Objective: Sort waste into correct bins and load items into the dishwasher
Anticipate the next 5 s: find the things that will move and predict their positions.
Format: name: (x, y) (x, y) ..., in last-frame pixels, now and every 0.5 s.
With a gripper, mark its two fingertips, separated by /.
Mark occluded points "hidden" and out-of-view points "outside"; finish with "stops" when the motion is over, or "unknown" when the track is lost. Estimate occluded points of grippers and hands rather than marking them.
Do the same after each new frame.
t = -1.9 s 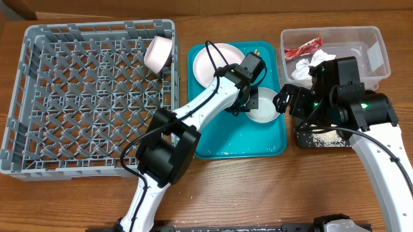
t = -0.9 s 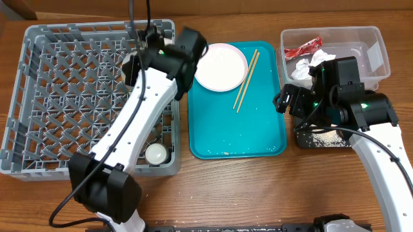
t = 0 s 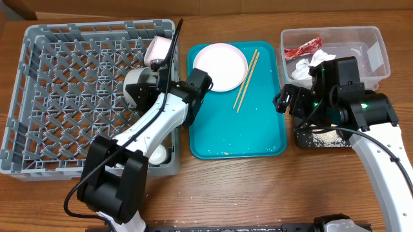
white bowl: (139, 86) (138, 86) (142, 84) (148, 90) (154, 97) (158, 102) (159, 102) (159, 102) (159, 102) hidden (158, 102)
pink plate: (220, 67) (220, 67) (220, 67) (220, 67) (220, 67) (220, 67) (220, 67) (226, 69) (236, 75) (197, 39) (106, 16)
wooden chopstick: (245, 79) (245, 79) (245, 79) (245, 79) (245, 79) (245, 79) (245, 79) (251, 82) (262, 86) stops
wooden chopstick: (248, 82) (248, 82) (248, 82) (248, 82) (248, 82) (248, 82) (248, 82) (254, 85) (265, 90) stops
robot's left gripper: (127, 88)/(127, 88) (125, 88)/(125, 88) (130, 86)/(130, 86) (141, 93)/(151, 96) (148, 88)/(171, 96) (195, 68)/(223, 70) (207, 89)/(222, 83) (211, 92)/(221, 86) (211, 85)/(211, 85) (176, 34)/(176, 34) (87, 25)/(88, 25)

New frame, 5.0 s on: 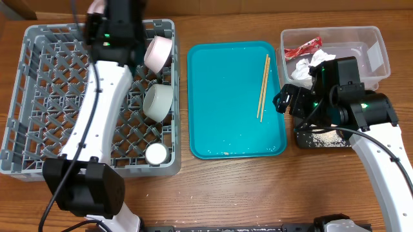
pink plate: (106, 16) (113, 26) (120, 37) (122, 43) (122, 46) stops
wooden chopstick: (262, 86) (262, 86) (262, 86) (262, 86) (262, 86) (262, 86) (262, 86) (262, 86) (258, 85) (248, 85) hidden
robot's left gripper: (87, 25)/(88, 25) (88, 22)/(88, 22) (96, 32)/(108, 35) (97, 33)/(126, 37) (171, 45)/(203, 45) (228, 86)/(257, 86) (231, 88)/(259, 93) (234, 86)/(262, 92) (235, 88)/(261, 94) (247, 91)/(247, 91) (208, 72)/(208, 72)

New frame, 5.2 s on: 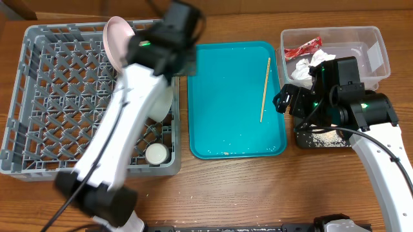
wooden chopstick: hidden (138, 99) (134, 120) (133, 123) hidden (128, 122) stops
robot's left gripper: (176, 63)/(177, 63) (130, 103)/(130, 103) (131, 125)/(131, 125) (135, 128)/(135, 128) (130, 124)/(131, 124) (125, 120)/(139, 122) (164, 72)/(196, 73) (217, 76)/(248, 79) (231, 95)/(260, 95) (242, 99)/(271, 98) (246, 96)/(272, 98)

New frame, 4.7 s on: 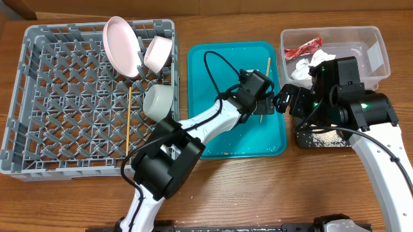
wooden chopstick: (265, 90) (265, 90) (257, 88) (249, 86) (224, 76) (195, 63) (170, 81) (144, 100) (134, 106) (135, 106) (138, 108)
robot's left gripper: (242, 100)/(270, 100) (248, 94)/(272, 98) (239, 91)/(262, 96) (246, 91)/(249, 92) (232, 92)/(232, 92) (191, 71)/(191, 71) (126, 94)/(126, 93) (135, 109)/(135, 109) (133, 106)/(133, 106) (133, 104)/(133, 104) (132, 102)/(133, 102)

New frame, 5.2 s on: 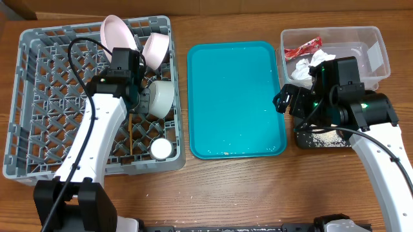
robot's left gripper: (133, 103)/(133, 103) (133, 105)/(133, 105) (131, 104)/(131, 104) (126, 102)/(135, 103) (113, 72)/(151, 70) (123, 73)/(160, 71) stops
robot's right gripper: (274, 101)/(304, 111) (274, 101)/(304, 111) (274, 101)/(304, 111) (274, 101)/(304, 111) (274, 101)/(304, 111) (275, 101)/(304, 111) (316, 90)/(354, 96) (318, 120)/(352, 123) (311, 128)/(342, 131) stops

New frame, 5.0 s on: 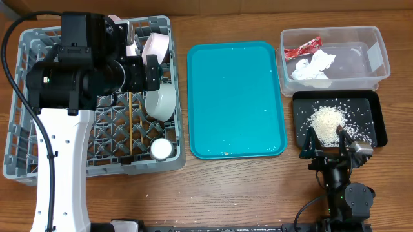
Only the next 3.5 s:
robot's left gripper: (123, 73)/(160, 71) (112, 62)/(151, 61) (117, 106)/(154, 111) (123, 132)/(158, 138) stops

